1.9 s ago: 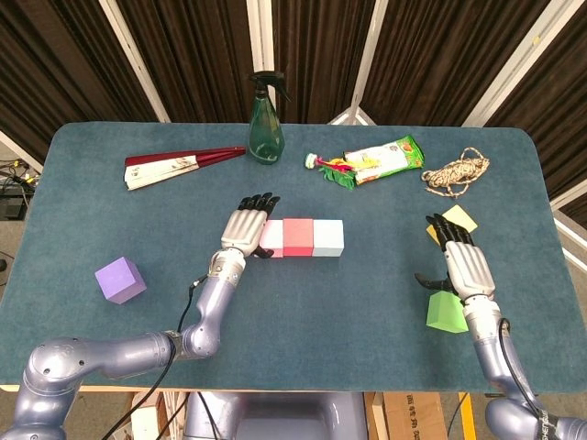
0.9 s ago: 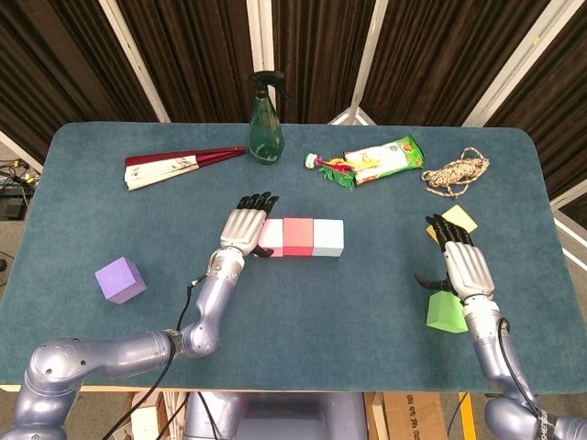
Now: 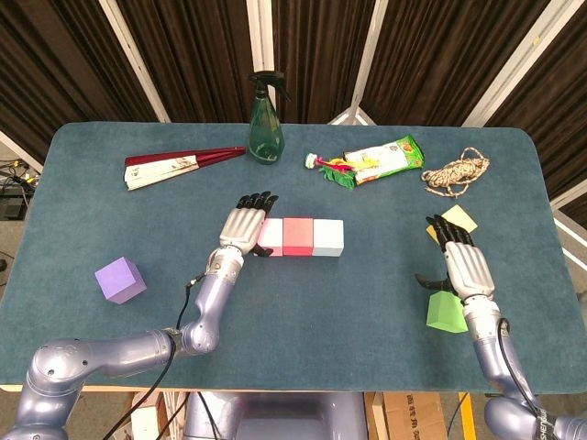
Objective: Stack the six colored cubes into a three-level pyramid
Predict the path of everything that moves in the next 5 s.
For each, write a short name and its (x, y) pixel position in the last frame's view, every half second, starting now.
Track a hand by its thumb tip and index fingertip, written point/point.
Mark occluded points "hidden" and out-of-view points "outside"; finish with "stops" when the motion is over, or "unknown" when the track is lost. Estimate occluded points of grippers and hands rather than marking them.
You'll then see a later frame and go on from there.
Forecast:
green cube: (448, 312) (448, 312) (448, 312) (448, 312) (448, 312) (448, 312) (448, 312) (448, 312) (448, 312) (442, 303) (406, 264)
left robot hand: (272, 250)/(278, 196) (273, 249)/(279, 195) (270, 252)/(277, 198) (241, 247)/(246, 191) (191, 252)/(186, 190) (155, 256)/(141, 190) (146, 258)/(130, 189) stops
right robot hand: (415, 274)/(427, 217) (415, 275)/(427, 218) (415, 275)/(426, 218) (415, 274)/(426, 217) (413, 279)/(423, 222) (419, 296)/(424, 237) (431, 327)/(431, 267) (437, 335)/(437, 278) (440, 332)/(439, 276) (434, 319)/(437, 280) (400, 282)/(398, 240)

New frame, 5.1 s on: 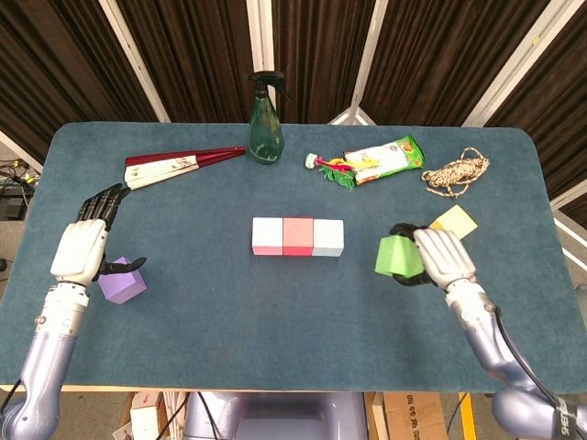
green cube: (399, 257) (338, 238) (316, 229) (316, 231) (314, 228) (313, 227) (313, 225) (318, 224) stops
left robot hand: (146, 258)/(130, 188) (143, 255)/(126, 184) (138, 252)/(118, 182) stops
right robot hand: (393, 275)/(390, 232) (335, 258)/(327, 215) (309, 247)/(300, 206) (309, 248)/(300, 208) (306, 244)/(297, 205) (305, 243)/(294, 204) (305, 241)/(293, 203) (310, 239)/(300, 201) stops

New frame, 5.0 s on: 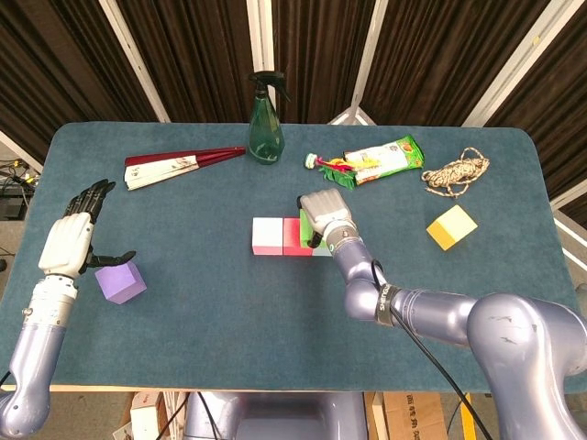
purple cube: (121, 280) (121, 280) (121, 280) (121, 280) (121, 280) (121, 280) (121, 280) (121, 280) (121, 280) (125, 275) (177, 239)
left robot hand: (136, 252)/(116, 182) (135, 252)/(115, 182) (135, 251)/(115, 182) (135, 251)/(114, 181) (135, 252)/(114, 181) (136, 260)/(118, 191) (127, 281)/(114, 218) (125, 299)/(111, 240) (122, 300)/(108, 244) (123, 291)/(111, 239) (172, 256)/(168, 200)
right robot hand: (308, 243)/(299, 203) (310, 242)/(295, 192) (313, 249)/(297, 197) (316, 247)/(301, 195) (350, 242)/(343, 185) (407, 248)/(412, 190) (441, 258)/(454, 200) (436, 259)/(448, 203) (435, 259)/(448, 202) (435, 258)/(450, 200) (437, 255)/(453, 198)

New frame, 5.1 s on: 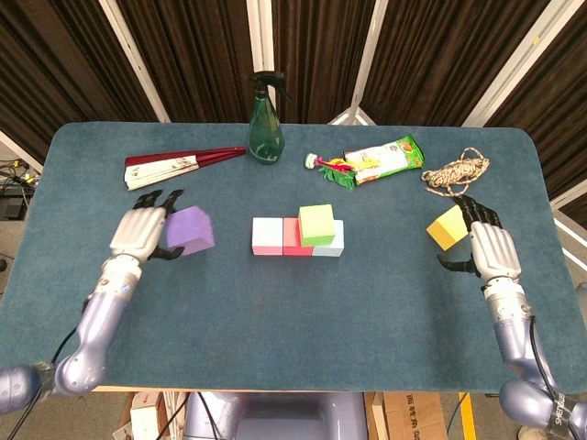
purple cube: (190, 231) (233, 217) (258, 218) (269, 222) (276, 224) (280, 224) stops
left robot hand: (183, 247)/(182, 191) (226, 233)/(232, 177) (251, 232)/(262, 178) (263, 235)/(276, 182) (270, 238)/(285, 185) (274, 238)/(288, 185) (276, 238)/(290, 187) (277, 238)/(291, 187) (277, 238)/(291, 188) (275, 238)/(289, 189) (272, 242)/(287, 189)

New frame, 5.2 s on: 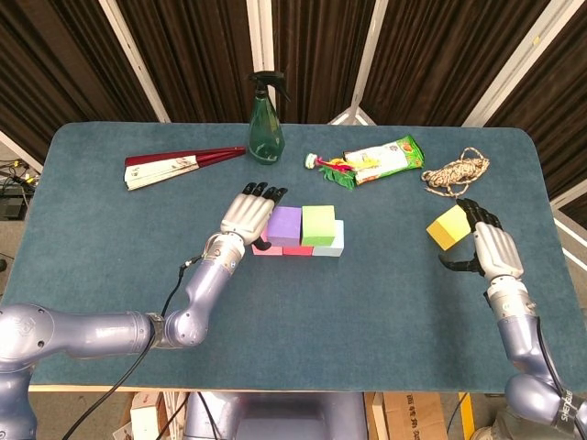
left robot hand: (271, 244)/(287, 190) (272, 244)/(288, 188) (288, 242)/(302, 185) (293, 240)/(307, 184) (295, 239)/(309, 184) (298, 241)/(311, 186) (299, 243)/(312, 188) (287, 246)/(301, 186) (238, 249)/(243, 183) (165, 252)/(153, 183) (141, 250)/(121, 180)
right robot hand: (438, 256)/(456, 200) (439, 256)/(457, 200) (438, 255)/(456, 199) (438, 255)/(455, 199) (437, 256)/(455, 200) (437, 256)/(455, 201) (437, 256)/(454, 201) (435, 262)/(450, 207) (423, 272)/(434, 217) (404, 281)/(411, 227) (379, 284)/(383, 229)

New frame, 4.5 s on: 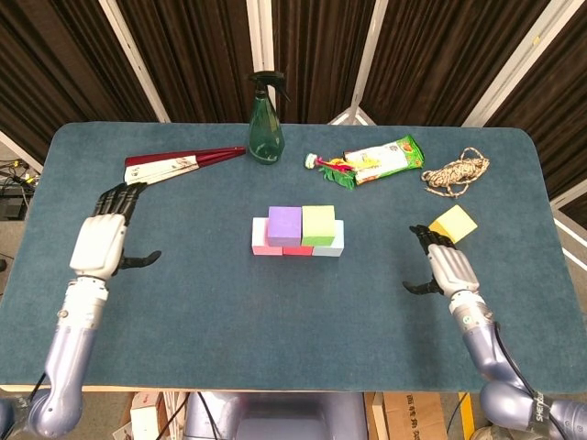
left robot hand: (160, 252)/(147, 183) (139, 249)/(119, 180) (141, 251)/(122, 182) (140, 250)/(120, 181) stops
right robot hand: (403, 281)/(410, 227) (377, 284)/(381, 229) (355, 280)/(359, 225) (342, 281)/(344, 226) (338, 283)/(340, 228) (335, 286)/(336, 230) (333, 287)/(333, 231) (332, 288)/(333, 231) (342, 284)/(344, 227) (374, 269)/(380, 213) (414, 249)/(427, 197)

